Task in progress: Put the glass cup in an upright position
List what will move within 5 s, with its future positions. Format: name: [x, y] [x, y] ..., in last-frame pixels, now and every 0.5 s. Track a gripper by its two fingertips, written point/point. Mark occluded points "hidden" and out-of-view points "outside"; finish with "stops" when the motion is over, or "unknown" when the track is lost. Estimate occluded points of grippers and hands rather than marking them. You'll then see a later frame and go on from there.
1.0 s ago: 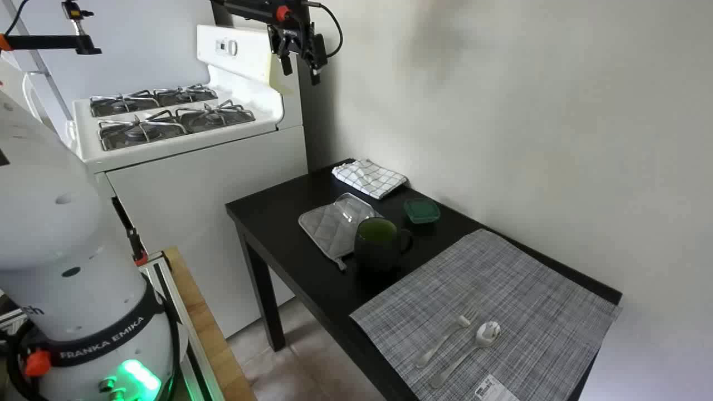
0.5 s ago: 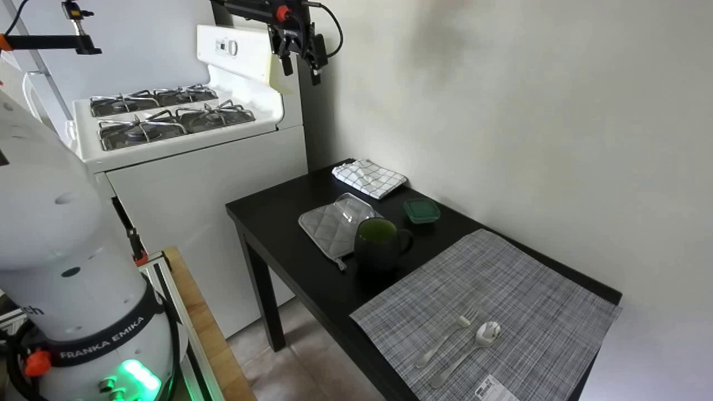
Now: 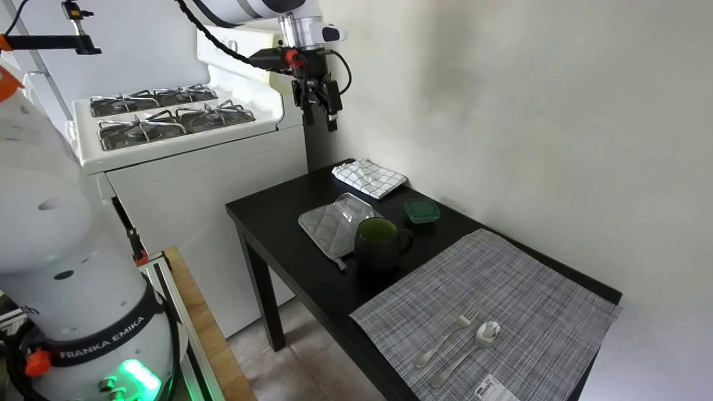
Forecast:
gripper: [334, 131]/[312, 126] [342, 158]/[322, 158] [345, 173]/[326, 174] [349, 181]/[330, 184] [352, 188]/[333, 192] [357, 194]/[340, 197] [358, 195]/[341, 198] [359, 195]/[342, 199] [359, 196]/[345, 199] [358, 197]/[348, 199] [357, 197]/[353, 198]

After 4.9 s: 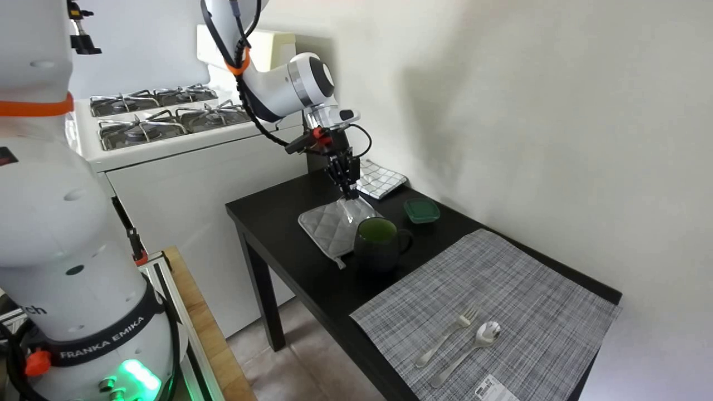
clear glass cup: [356, 211] [358, 212] [354, 207] [351, 193] [338, 186] [329, 191] [329, 195] [331, 197] [334, 198] stops
gripper: [356, 198]/[351, 199] [360, 196]/[357, 196] [361, 195]/[360, 196] [357, 178]/[356, 178] [344, 176]/[343, 176] [336, 185]/[335, 185] [334, 190]/[334, 190] [336, 194]/[335, 194] [339, 193]/[338, 192] [347, 186]/[338, 180] [353, 155]/[339, 146]

